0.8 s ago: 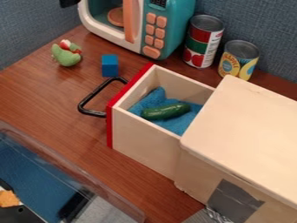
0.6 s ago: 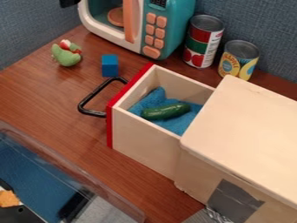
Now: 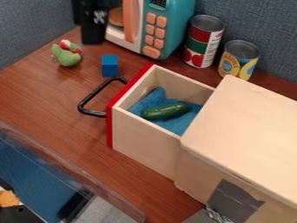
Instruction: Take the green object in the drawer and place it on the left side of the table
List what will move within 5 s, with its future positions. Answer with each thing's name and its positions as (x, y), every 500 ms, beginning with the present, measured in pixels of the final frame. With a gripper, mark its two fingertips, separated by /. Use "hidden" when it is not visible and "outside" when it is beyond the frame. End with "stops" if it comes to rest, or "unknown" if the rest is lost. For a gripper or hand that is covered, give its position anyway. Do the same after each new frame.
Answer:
green toy cucumber: (166, 111) (166, 111) (166, 111) (166, 111) (166, 111) (166, 111) (165, 110) (143, 92) (105, 64) (67, 37) (41, 54)
black robot gripper: (93, 43)/(83, 25) (126, 86)/(123, 59) (146, 106)/(144, 77) (164, 109)/(156, 80) (171, 117)/(161, 88) (172, 126)/(163, 99) (169, 126)/(163, 107) (147, 103)/(142, 91) (111, 74)/(105, 63) (75, 45)/(69, 35) (48, 61)/(42, 51)

